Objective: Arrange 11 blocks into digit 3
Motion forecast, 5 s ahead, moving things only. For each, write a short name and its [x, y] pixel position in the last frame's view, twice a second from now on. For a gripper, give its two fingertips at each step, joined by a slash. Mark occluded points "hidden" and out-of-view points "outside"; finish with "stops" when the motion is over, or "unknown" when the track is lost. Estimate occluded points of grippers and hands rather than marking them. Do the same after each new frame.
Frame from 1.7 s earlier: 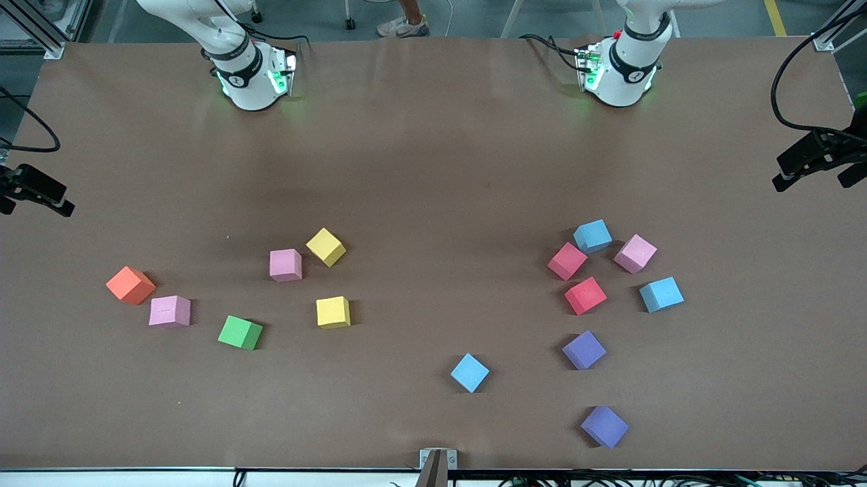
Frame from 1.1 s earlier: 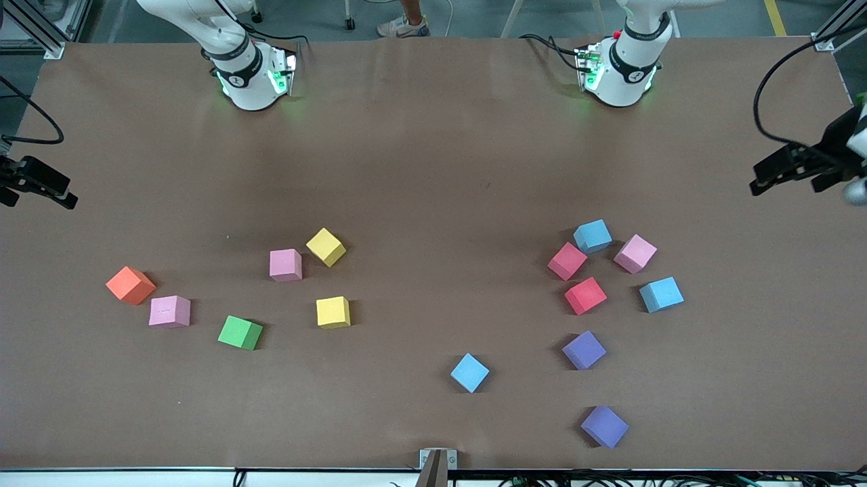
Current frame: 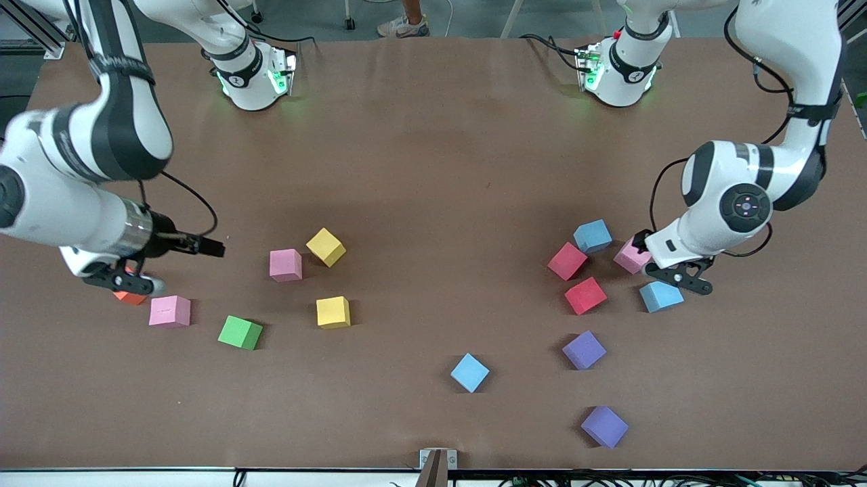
pink cube: [635, 253] [635, 253] [635, 253] [635, 253] [646, 250] [594, 241] [504, 220] hidden hidden [419, 170] [420, 160]
yellow cube: [325, 246] [325, 246] [325, 246] [325, 246] [325, 246] [326, 246] [327, 246] [330, 247] [333, 247] [315, 241] [300, 239]
robot's left gripper: [642, 251]/[681, 265] [625, 249]/[661, 263] [622, 248]/[658, 262] [626, 256]/[644, 263] [644, 251]/[657, 256] [597, 236]/[612, 237] [496, 214]/[510, 212] [425, 207]/[437, 203] [412, 185]/[424, 182] [415, 172]/[426, 170] [412, 161]/[424, 160]
robot's right gripper: [181, 245]/[221, 252] [254, 257]/[289, 270] [280, 243]/[310, 264] [305, 236]/[329, 261] [305, 237]/[328, 262] [308, 236]/[331, 260] [311, 234]/[334, 257] [315, 238]/[330, 253] [325, 239]/[337, 255] [305, 235]/[317, 252] [288, 231]/[298, 250]

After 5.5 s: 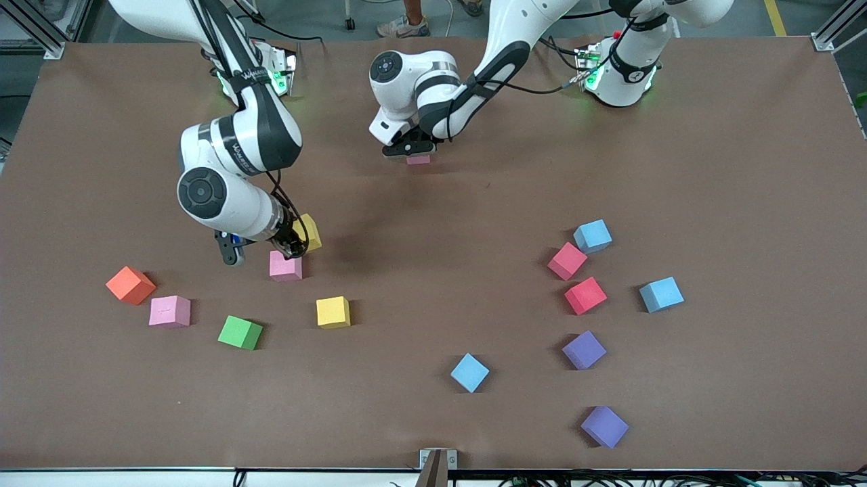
yellow cube: [303, 233] [303, 230] [308, 225] [332, 206] [356, 187] [372, 173] [380, 163] [385, 157] [387, 156] stops
light blue cube: [592, 235] [592, 235] [592, 235] [592, 235] [592, 235] [592, 235] [592, 235] [592, 237] [587, 239] [564, 234] [530, 211]
robot's left gripper: [406, 151]/[431, 148] [397, 155]/[430, 151] [436, 210]/[471, 200] [504, 249]/[540, 238] [568, 260]/[604, 249] [583, 251]/[617, 239] [578, 246]/[611, 236] [578, 240]/[599, 233] [585, 242]/[595, 237] [559, 238]/[565, 229] [530, 220]/[532, 208]
robot's right gripper: [296, 223]/[303, 244] [298, 218]/[303, 239] [294, 218]/[299, 239] [312, 200]/[312, 221] [353, 171]/[352, 190] [372, 159]/[370, 178] [380, 148]/[379, 166] [381, 146]/[380, 164] [383, 145]/[382, 163] stops

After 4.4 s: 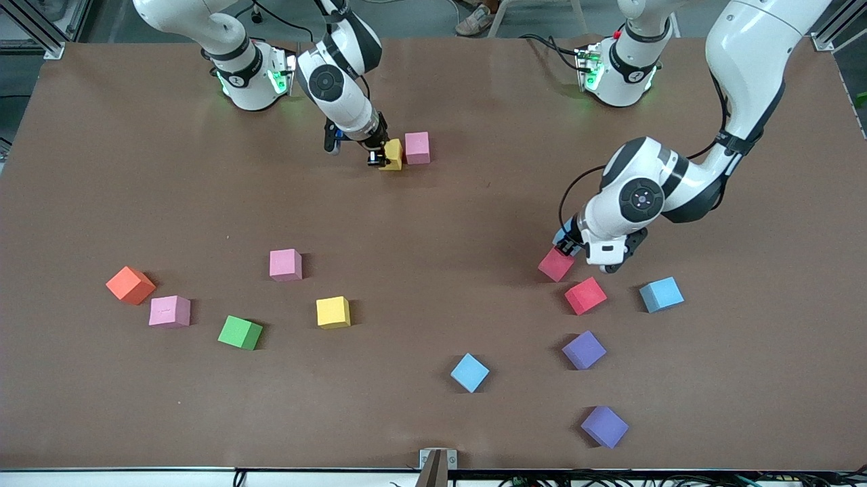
light blue cube: [570, 238] [536, 215] [502, 193] [471, 168] [454, 151] [448, 150] [447, 153] [444, 151] stops
robot's left gripper: [564, 241]/[572, 232] [536, 224]/[539, 212] [497, 201]/[497, 189] [470, 174]/[470, 163] [448, 154]/[448, 144] [445, 158]/[445, 148] [442, 160]/[443, 150] stops
robot's right gripper: [387, 144]/[386, 162] [389, 144]/[388, 162] [390, 143]/[389, 160] [391, 141]/[390, 159] [393, 140]/[392, 158] [394, 137]/[392, 158] [394, 130]/[393, 160] [392, 131]/[390, 162] [375, 138]/[375, 171] [339, 177]/[344, 212] [325, 209]/[333, 246]

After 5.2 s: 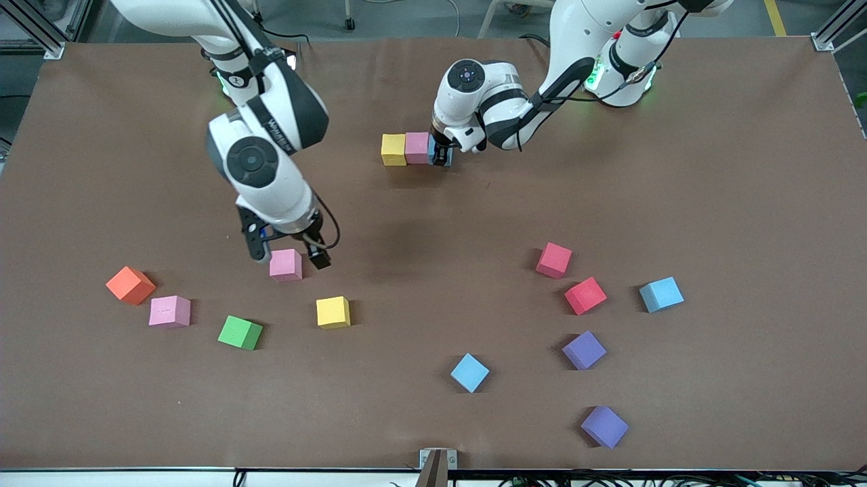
yellow cube: [333, 313] [333, 313] [333, 313] [333, 313] [333, 313] [333, 313] [333, 313] [333, 313] [331, 315] [331, 316] [341, 288]
robot's left gripper: [436, 158]/[437, 146] [436, 165]/[439, 136] [437, 166]/[440, 137] [436, 165]/[439, 134] [440, 170]/[446, 139] [471, 212]/[480, 178] [519, 263]/[533, 229] [582, 293]/[601, 257] [621, 289]/[649, 257] [656, 277]/[694, 254] [673, 289]/[712, 275]
robot's right gripper: [313, 223]/[326, 259] [264, 256]/[292, 282] [262, 290]/[299, 303] [266, 316]/[305, 315] [298, 316]/[335, 307] [302, 315]/[339, 305] [309, 316]/[344, 306] [310, 318]/[343, 308] [315, 320]/[344, 311] [318, 322]/[340, 316] [325, 297]/[347, 292]

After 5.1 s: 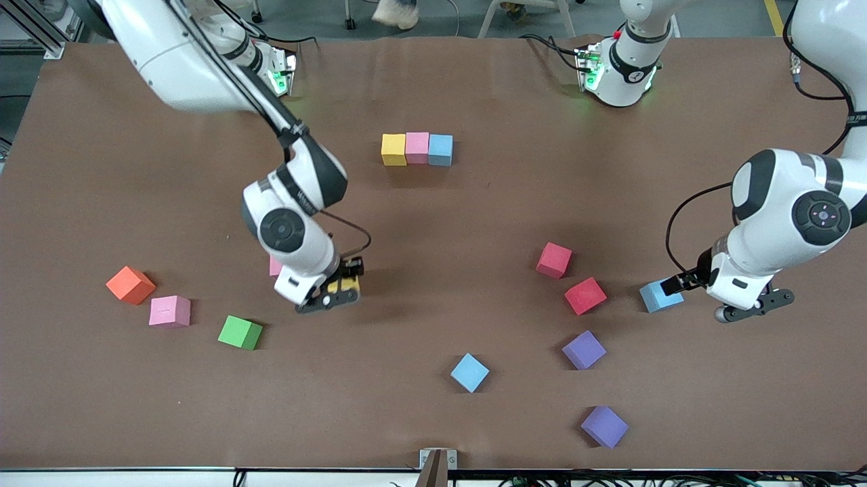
yellow cube: [344, 281] [361, 229] [371, 211] [380, 198] [389, 186] [392, 179] stops
light blue cube: [661, 294] [661, 294] [661, 294] [657, 298] [650, 302] [642, 306] [638, 302] [616, 278] [571, 259] [539, 248] [518, 250]
robot's left gripper: [669, 292]/[707, 279] [653, 296]/[688, 286] [652, 297]/[686, 286] [659, 299]/[669, 294] [647, 300]/[653, 295] [646, 306]/[651, 301] [641, 302]/[646, 296] [617, 281]/[622, 275] [570, 258]/[574, 252] [540, 246]/[543, 239] [519, 247]/[521, 240]
robot's right gripper: [330, 285]/[352, 280] [351, 232]/[373, 228] [358, 212]/[379, 211] [369, 199]/[389, 198] [381, 185]/[401, 183] [380, 181]/[400, 179] stops

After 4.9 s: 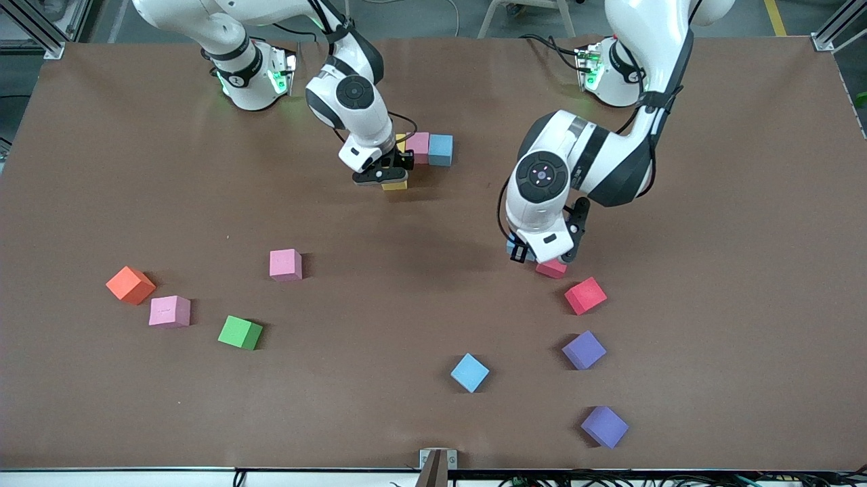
light blue cube: [522, 248] [507, 257] [507, 262] [522, 271] [536, 279] [539, 281] [542, 281] stops
robot's left gripper: [522, 244]/[524, 238] [506, 255]/[507, 248] [504, 263]/[505, 256] [519, 272]/[519, 265] [539, 284]/[539, 277] [539, 284]/[540, 277] [541, 285]/[541, 277] [542, 285]/[542, 278] [547, 288]/[548, 280] stops
robot's right gripper: [383, 177]/[403, 175] [384, 175]/[403, 173] [384, 174]/[404, 172] [379, 172]/[405, 169] [371, 191]/[404, 191] [278, 251]/[311, 266] [232, 278]/[266, 286] [243, 283]/[277, 278] [252, 281]/[287, 274] [267, 269]/[300, 260] [270, 267]/[299, 259]

